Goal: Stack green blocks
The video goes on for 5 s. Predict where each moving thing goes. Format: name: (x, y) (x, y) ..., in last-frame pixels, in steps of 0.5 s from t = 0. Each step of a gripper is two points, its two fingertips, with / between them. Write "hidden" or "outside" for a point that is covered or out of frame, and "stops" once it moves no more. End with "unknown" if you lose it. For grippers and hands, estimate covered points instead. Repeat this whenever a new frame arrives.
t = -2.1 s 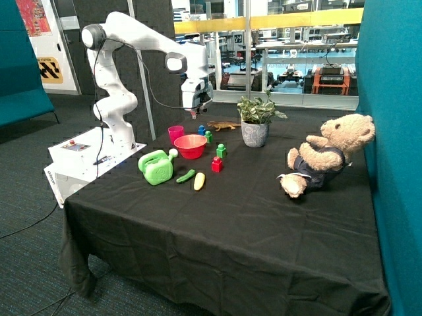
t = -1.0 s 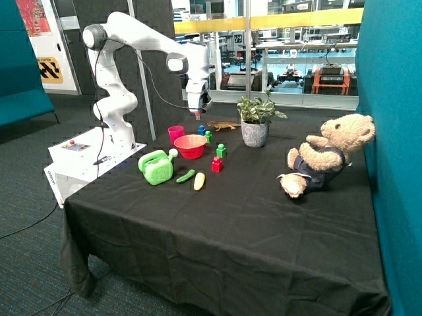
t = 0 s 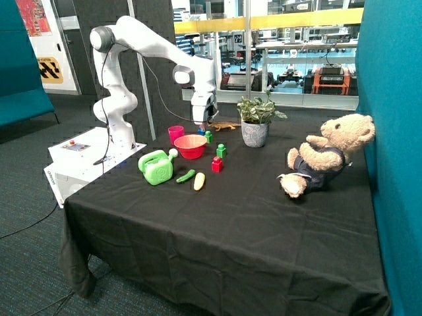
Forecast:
green toy block: (221, 151) (221, 151) (221, 151) (221, 151) (221, 151) (221, 151) (221, 151) (221, 151) (221, 149) (220, 146) (219, 139)
gripper: (205, 131)/(210, 125) (212, 139)/(217, 132) (216, 142)/(221, 135) (218, 145)/(222, 138) (219, 147)/(223, 141) (219, 150)/(223, 143) (220, 150)/(224, 144) (221, 149)/(223, 146) (221, 149)/(222, 147) (221, 144)/(222, 142) (220, 135)/(221, 133)

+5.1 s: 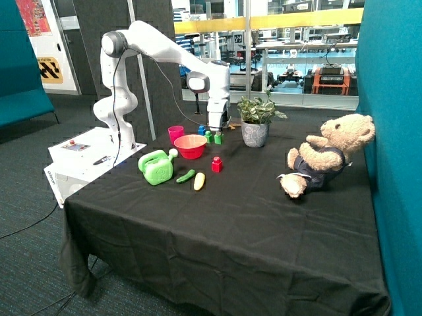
green toy block: (218, 138) (215, 134) (213, 130) (212, 127) (212, 125) (211, 124) (210, 124) (208, 124) (207, 125) stops
gripper: (220, 134)/(221, 132) (216, 130)/(217, 128) (215, 126)/(216, 124) (214, 124)/(214, 122) (214, 122)/(214, 120) (213, 121)/(213, 120) (211, 121)/(211, 119) (211, 121)/(211, 119) (209, 122)/(209, 120) stops

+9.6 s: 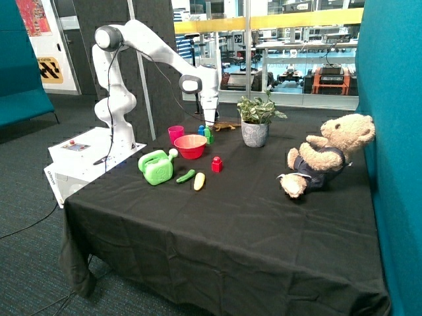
gripper: (211, 129)/(211, 127) (213, 131)/(213, 126) (213, 132)/(213, 126) (213, 127)/(213, 122) (210, 123)/(210, 117) (202, 122)/(204, 116) (192, 126)/(196, 119) (183, 133)/(189, 126) (175, 138)/(183, 131) (168, 142)/(176, 135) (163, 148)/(172, 140)

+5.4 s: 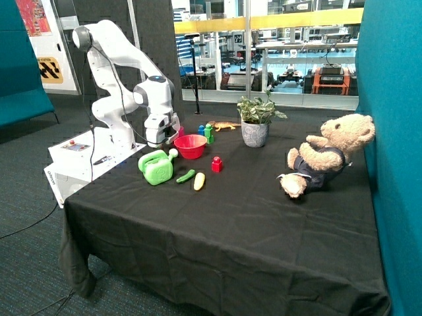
gripper: (162, 152)/(172, 145) (164, 153)/(173, 146) (164, 148)/(172, 140) (159, 146)/(168, 139) (156, 145)/(164, 138) (154, 144)/(162, 138) (153, 146)/(160, 139) (153, 148)/(160, 141) (149, 151)/(156, 143) (148, 151)/(155, 145) (151, 152)/(157, 146)

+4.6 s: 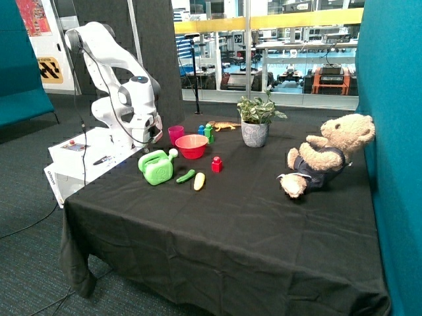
gripper: (149, 151)/(155, 145) (152, 153)/(158, 146) (153, 154)/(159, 148) (153, 155)/(159, 149) (153, 155)/(158, 150) (153, 156)/(158, 150) (155, 155)/(158, 152) (156, 155)/(159, 152) (158, 154)/(160, 152) (159, 151)/(161, 149) (162, 145)/(164, 142)

